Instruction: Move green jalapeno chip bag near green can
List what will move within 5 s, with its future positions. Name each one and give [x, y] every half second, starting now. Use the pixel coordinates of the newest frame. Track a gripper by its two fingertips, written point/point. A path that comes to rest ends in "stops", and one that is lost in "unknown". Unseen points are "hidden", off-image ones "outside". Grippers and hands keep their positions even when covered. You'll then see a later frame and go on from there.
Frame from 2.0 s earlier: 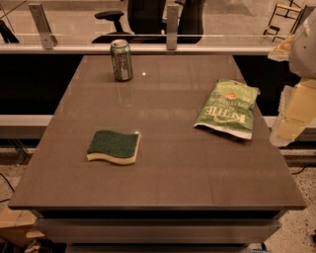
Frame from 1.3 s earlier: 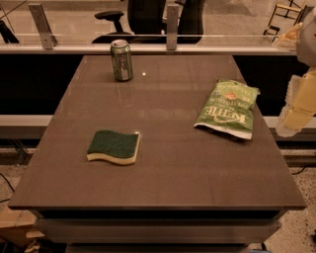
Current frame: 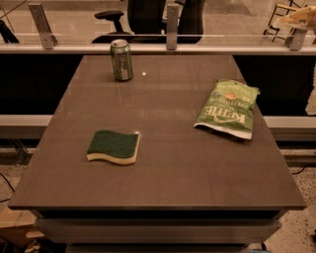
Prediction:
robot gripper: [275, 23]/[308, 112] [276, 16]/[313, 103] [274, 10]/[314, 93] [267, 21]/[310, 92] [265, 25]/[309, 92] [256, 28]/[300, 93] [246, 30]/[290, 92] [240, 38]/[288, 94] [235, 50]/[288, 96] [228, 57]/[280, 103] [223, 65]/[272, 107]

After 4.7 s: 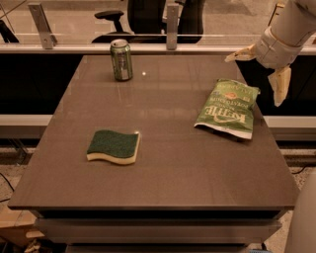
green jalapeno chip bag: [229, 109] [229, 109] [229, 109] [225, 107] [222, 103] [224, 99] [229, 94] [237, 87] [241, 74] [242, 59] [235, 47]
robot gripper: [226, 60]/[277, 105] [222, 67]/[269, 108] [217, 75]/[261, 112] [216, 84]/[251, 112] [220, 90]/[244, 106] [224, 87]/[242, 99] [231, 82]/[246, 92] [238, 75]/[254, 84] [241, 61]/[258, 70] [242, 46]/[260, 53] [234, 33]/[252, 39]

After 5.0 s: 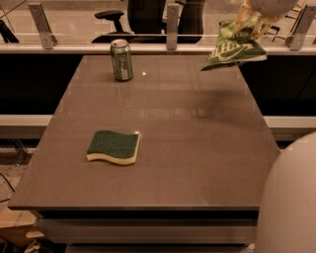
green jalapeno chip bag: [235, 47] [225, 40] [214, 35] [203, 32] [194, 29] [187, 26] [179, 23] [179, 32] [179, 44] [176, 51] [172, 58]
robot gripper: [234, 33]/[252, 39] [225, 26]/[243, 32] [214, 21]/[232, 28] [205, 19]/[223, 27] [197, 17]/[214, 25] [189, 14]/[206, 23] [181, 11]/[197, 21] [180, 21]/[197, 29] [181, 32]/[196, 38] [176, 39]/[192, 44] [172, 46]/[188, 51]

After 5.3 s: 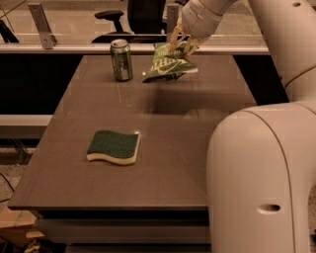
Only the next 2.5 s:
green jalapeno chip bag: [170, 63] [161, 68] [160, 69] [159, 69] [162, 76] [165, 83]
robot gripper: [169, 51]/[185, 56] [162, 56]/[177, 62] [160, 57]/[175, 62] [159, 58]/[174, 63] [149, 47]/[182, 70] [139, 37]/[190, 77]

